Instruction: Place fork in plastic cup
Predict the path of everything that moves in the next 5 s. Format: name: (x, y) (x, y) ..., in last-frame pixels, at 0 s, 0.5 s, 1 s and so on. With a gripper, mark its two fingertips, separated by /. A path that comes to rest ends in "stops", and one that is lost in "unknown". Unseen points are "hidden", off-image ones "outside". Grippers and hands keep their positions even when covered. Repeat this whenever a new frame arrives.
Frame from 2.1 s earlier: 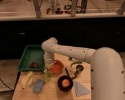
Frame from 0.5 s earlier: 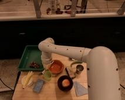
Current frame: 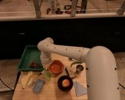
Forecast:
metal fork: (45, 68) (45, 68) (45, 69) (46, 71) (47, 73) (48, 73) (48, 73) (50, 73) (52, 71) stops
robot gripper: (45, 68)/(46, 69) (44, 68)/(45, 69) (44, 69)/(45, 70) (45, 71)/(47, 72) (47, 73)/(48, 74) (48, 73)/(49, 74) (48, 73)/(49, 74) (46, 72)/(51, 75) (44, 72)/(54, 76) stops

